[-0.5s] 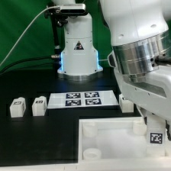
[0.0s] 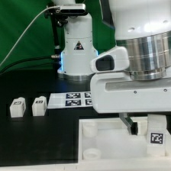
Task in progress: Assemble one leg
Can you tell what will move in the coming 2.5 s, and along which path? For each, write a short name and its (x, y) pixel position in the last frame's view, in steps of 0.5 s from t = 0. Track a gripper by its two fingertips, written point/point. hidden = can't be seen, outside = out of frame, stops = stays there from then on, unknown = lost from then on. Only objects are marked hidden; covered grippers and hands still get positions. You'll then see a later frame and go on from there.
white table leg with marker tags: (157, 135) (156, 135) (157, 135) (156, 135) (154, 135) (153, 135)
gripper: (139, 133)/outside (148, 132)/(169, 134) (150, 130)/(158, 137) (154, 129)/(151, 136) (155, 125)/(149, 140) outside/(169, 113)

